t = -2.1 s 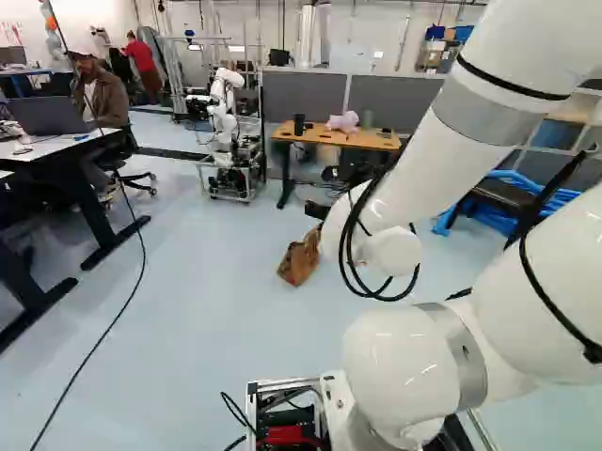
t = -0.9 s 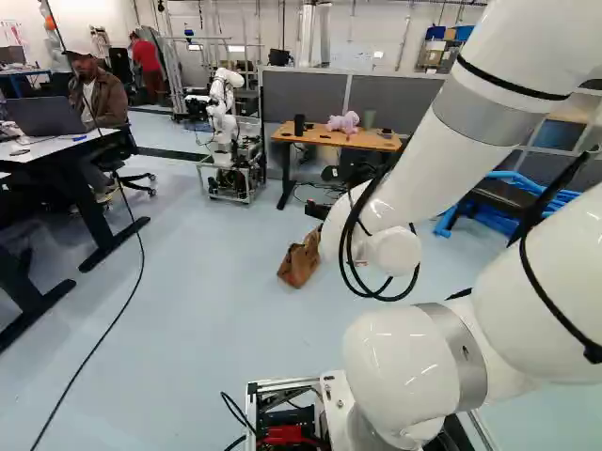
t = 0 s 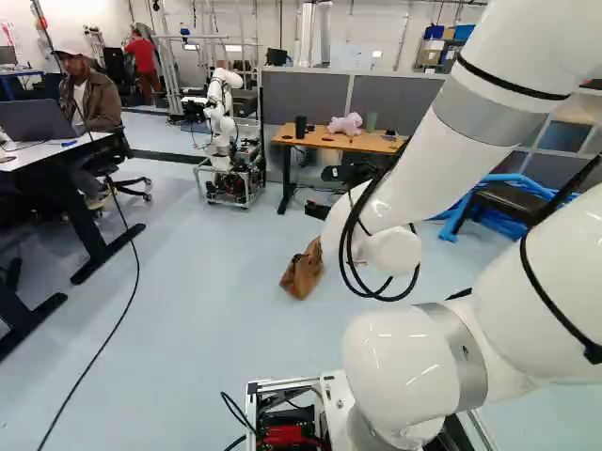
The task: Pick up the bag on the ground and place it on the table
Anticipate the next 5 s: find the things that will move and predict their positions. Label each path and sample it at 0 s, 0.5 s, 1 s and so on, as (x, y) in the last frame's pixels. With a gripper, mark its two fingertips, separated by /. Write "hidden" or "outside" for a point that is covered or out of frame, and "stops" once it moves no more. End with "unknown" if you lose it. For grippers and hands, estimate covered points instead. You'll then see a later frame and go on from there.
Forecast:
brown paper bag: (304, 269) (303, 276) (292, 286) (281, 300) (290, 314) (297, 325) stops
robot's right gripper: (311, 202)/(352, 201) (311, 202)/(352, 201) (311, 202)/(352, 201) (311, 202)/(352, 201) (311, 202)/(352, 201) (311, 202)/(352, 201) (309, 202)/(349, 200) (305, 207)/(345, 205) (303, 218)/(341, 216) (302, 229)/(338, 226) (301, 240)/(337, 237)

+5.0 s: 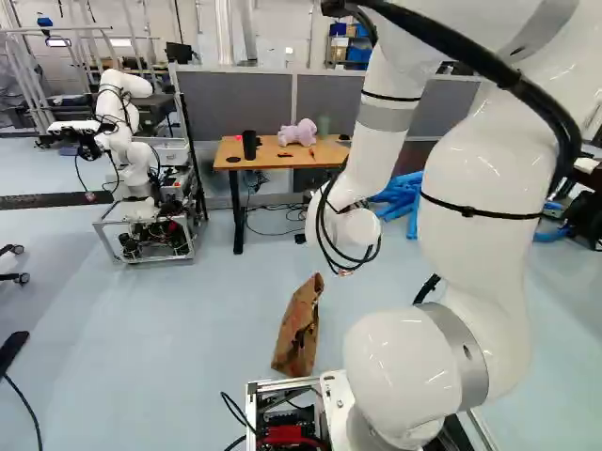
robot's right gripper: (301, 240)/(337, 237) (301, 251)/(336, 247) (300, 258)/(334, 254) (299, 263)/(332, 260) (298, 270)/(331, 266) (297, 276)/(328, 272) (295, 282)/(326, 279) (296, 291)/(327, 288) (296, 295)/(327, 298) (296, 299)/(326, 306) (296, 306)/(325, 312)

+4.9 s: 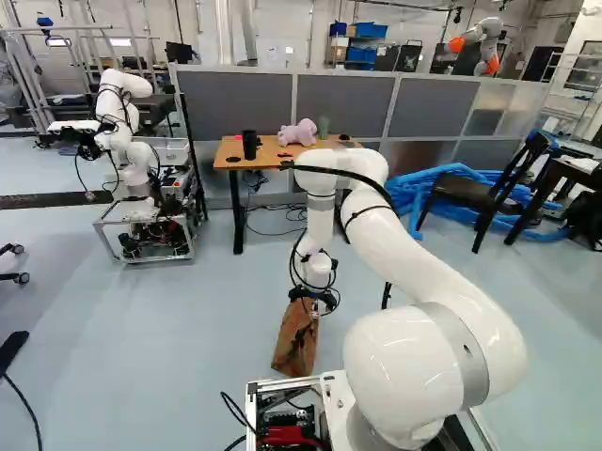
brown paper bag: (298, 327) (298, 327) (298, 329) (300, 331) (306, 333) (310, 333) (310, 330) (309, 329) (311, 328) (314, 326) (316, 324)
robot's right gripper: (296, 305)/(325, 311) (296, 311)/(325, 317) (296, 315)/(323, 320) (308, 319)/(311, 320) (309, 318)/(310, 318) (310, 313)/(310, 314) (310, 310)/(310, 310) (310, 306)/(311, 307) (312, 304)/(313, 304) (314, 303)/(316, 303) (317, 300)/(318, 300)

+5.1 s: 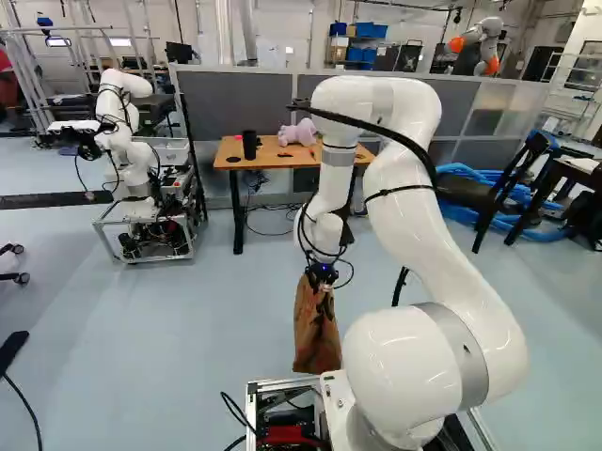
brown paper bag: (317, 323) (319, 318) (322, 312) (326, 305) (332, 298) (338, 292) (343, 285) (350, 284) (355, 282) (359, 279) (361, 269)
robot's right gripper: (317, 299)/(318, 299) (320, 293)/(321, 293) (324, 286)/(325, 286) (328, 280)/(329, 280) (334, 274)/(335, 274) (338, 263)/(339, 263) (342, 258)/(344, 258) (347, 255)/(349, 256) (353, 253)/(354, 253) (354, 251)/(356, 251) (356, 241)/(358, 241)

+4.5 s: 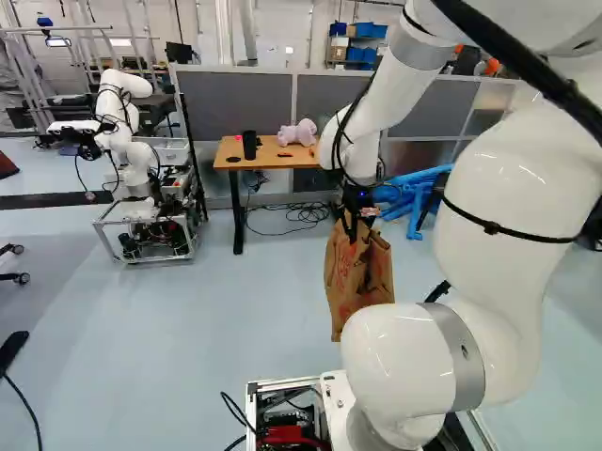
brown paper bag: (359, 279) (361, 269) (363, 259) (366, 248) (369, 237) (372, 224) (374, 211) (376, 198) (375, 182) (373, 168) (373, 167)
robot's right gripper: (354, 251)/(356, 251) (356, 241)/(358, 241) (358, 230)/(360, 230) (362, 218)/(363, 218) (365, 206)/(367, 206) (368, 193)/(369, 193) (371, 181)/(372, 181) (372, 168)/(374, 168) (372, 153)/(373, 153) (371, 140)/(372, 140) (371, 140)/(372, 140)

